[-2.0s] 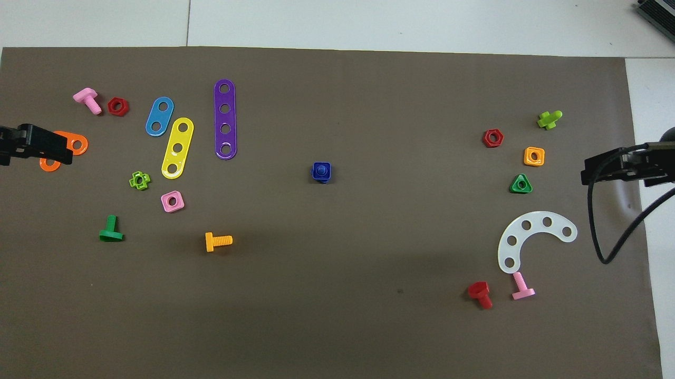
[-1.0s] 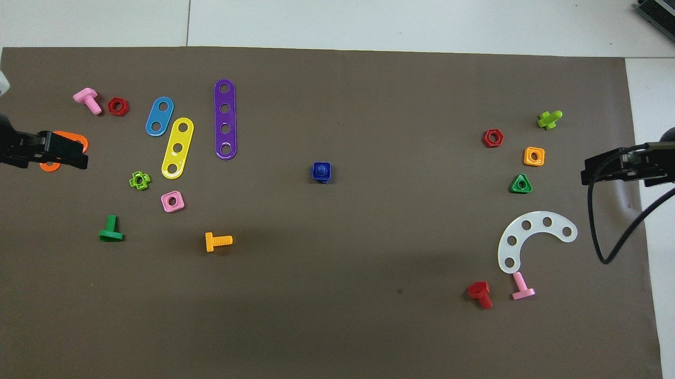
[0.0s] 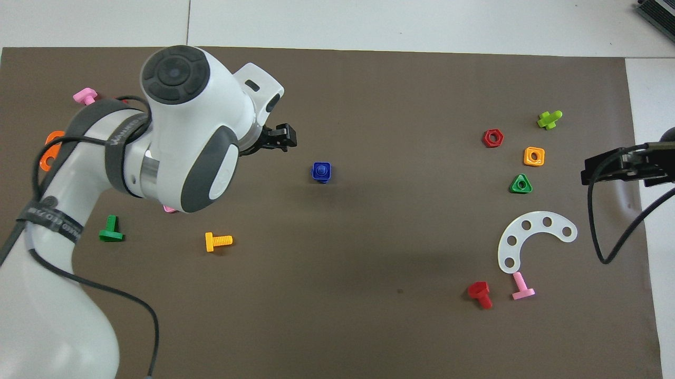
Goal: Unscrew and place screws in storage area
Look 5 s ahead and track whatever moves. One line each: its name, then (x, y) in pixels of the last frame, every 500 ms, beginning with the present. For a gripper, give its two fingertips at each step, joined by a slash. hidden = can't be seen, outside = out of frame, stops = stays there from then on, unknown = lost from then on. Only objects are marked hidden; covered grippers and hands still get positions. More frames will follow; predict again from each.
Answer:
blue square nut: (322, 171) (322, 171) (322, 171) (322, 171) (322, 171) (322, 171) hidden hidden hidden (251, 137) (223, 156)
robot's left gripper: (281, 144)/(239, 149) (325, 146)/(290, 151) (333, 157)/(300, 159) (334, 161)/(304, 162) (331, 164)/(303, 165) (329, 165)/(306, 165) (328, 166)/(310, 166) (327, 166)/(309, 166) (328, 161)/(309, 162) (284, 135)/(265, 138) (221, 147)/(203, 147)

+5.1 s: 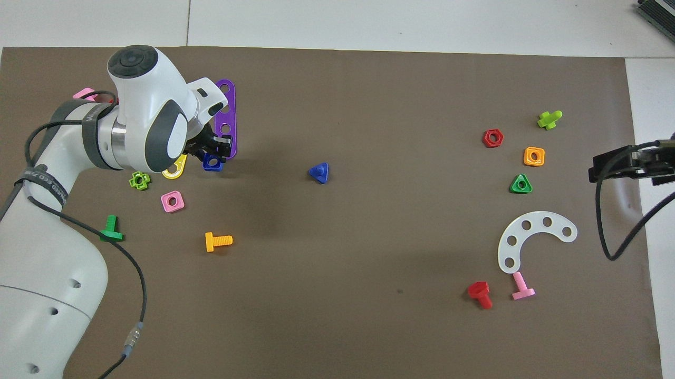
blue square nut: (213, 162) (218, 181) stops
blue triangle-head screw: (320, 173) (320, 173) (320, 173) (320, 173) hidden hidden hidden hidden hidden (459, 155) (470, 162)
robot's left gripper: (221, 158)/(203, 157) (226, 179)/(208, 177) (226, 165)/(189, 163) (135, 148)/(92, 148) (74, 164)/(20, 165) (32, 179)/outside (33, 168)/outside (42, 159)/outside (57, 162)/outside stops
robot's right gripper: (654, 177)/(595, 174) (652, 173)/(593, 171) (556, 154)/(501, 157) (384, 160)/(341, 159) (340, 173)/(303, 174) (329, 163)/(308, 163) (327, 167)/(309, 168) (326, 169)/(313, 170) (334, 157)/(326, 157) (451, 143)/(443, 143) (498, 166)/(491, 166)

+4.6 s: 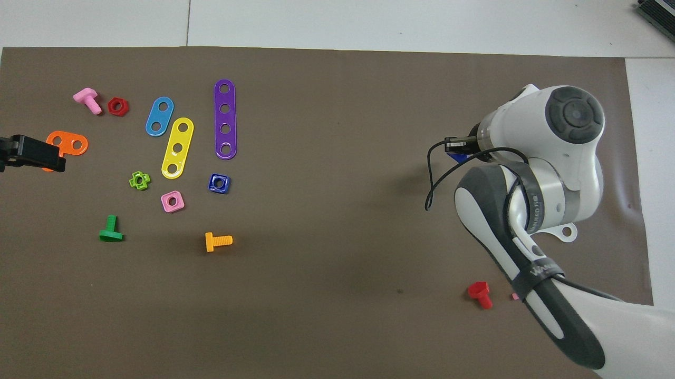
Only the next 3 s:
blue triangle-head screw: (459, 155) (472, 164) (486, 173) (494, 178) stops
robot's right gripper: (464, 148)/(456, 148) (497, 168)/(489, 169) (501, 171)/(492, 171) (532, 150)/(493, 149) (606, 156)/(556, 149) (670, 191)/(610, 183) (667, 190)/(607, 185)

